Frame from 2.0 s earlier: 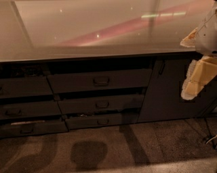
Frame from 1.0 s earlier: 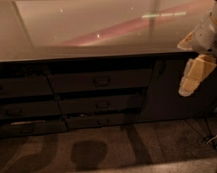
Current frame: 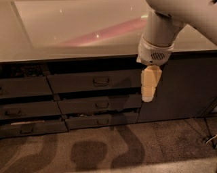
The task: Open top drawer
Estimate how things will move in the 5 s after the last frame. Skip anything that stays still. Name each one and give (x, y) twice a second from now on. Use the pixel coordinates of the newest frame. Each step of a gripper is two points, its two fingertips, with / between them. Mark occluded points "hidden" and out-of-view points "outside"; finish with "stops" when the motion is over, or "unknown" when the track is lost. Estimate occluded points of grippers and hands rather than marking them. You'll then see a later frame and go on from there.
robot gripper: (138, 61)/(147, 100) (140, 59)/(153, 105) (140, 60)/(156, 110) (141, 63)/(159, 110) (149, 69)/(163, 105) (141, 70)/(158, 105) (134, 70)/(152, 106) (123, 72)/(144, 106) (123, 73)/(145, 109) (124, 75)/(145, 113) (124, 77)/(144, 116)

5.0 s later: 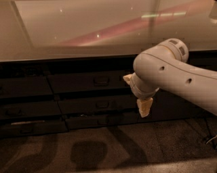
robot gripper: (124, 77)/(144, 116) (128, 74)/(143, 115) (129, 73)/(142, 114) (132, 69)/(144, 107) (134, 65)/(145, 100) (137, 63)/(147, 95) (138, 68)/(150, 97) (135, 68)/(147, 97) (125, 70)/(141, 99) (115, 71)/(134, 101) (116, 73)/(135, 101)

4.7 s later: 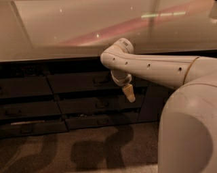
robot gripper: (112, 72)/(132, 101) (117, 73)/(136, 101) (118, 75)/(137, 102) (122, 73)/(139, 103) (122, 70)/(136, 101) (123, 70)/(136, 101) (126, 67)/(138, 96) (129, 65)/(140, 93) (130, 66)/(140, 94) (132, 68)/(141, 96) (133, 68)/(142, 94)

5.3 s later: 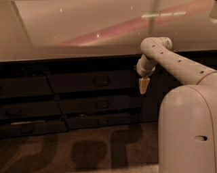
robot gripper: (134, 67)/(143, 93) (134, 68)/(140, 89) (135, 70)/(138, 83) (136, 72)/(137, 79) (137, 71)/(138, 78) (137, 71)/(139, 78) (136, 70)/(138, 77) (136, 70)/(138, 77) (137, 71)/(139, 77) stops

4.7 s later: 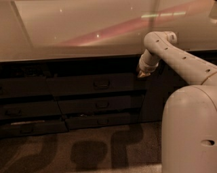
dark gray drawer: (100, 81) (100, 82) (100, 83) (100, 84) (100, 84) (101, 85) (101, 85) (101, 86) (101, 86) stops
robot gripper: (137, 72)/(139, 77) (137, 73)/(139, 78) (137, 73)/(139, 79) (137, 74)/(139, 79) (138, 75)/(139, 80) (138, 75)/(140, 81) (138, 76)/(140, 82) (138, 77)/(140, 82) (138, 77)/(140, 83) (139, 78)/(140, 84) (139, 79)/(141, 85)

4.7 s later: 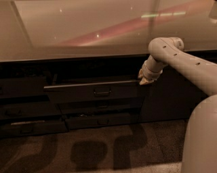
dark gray drawer: (101, 87) (101, 88) (101, 89) (101, 90) (101, 90) (101, 91) stops
robot gripper: (139, 78)/(140, 84) (139, 79)/(141, 85) (139, 80)/(141, 87) (139, 81)/(141, 88) (140, 82)/(142, 88) (140, 82)/(142, 89) (140, 83)/(142, 89) (140, 84)/(143, 90) (140, 84)/(143, 90) (139, 80)/(144, 91) (137, 68)/(147, 94)

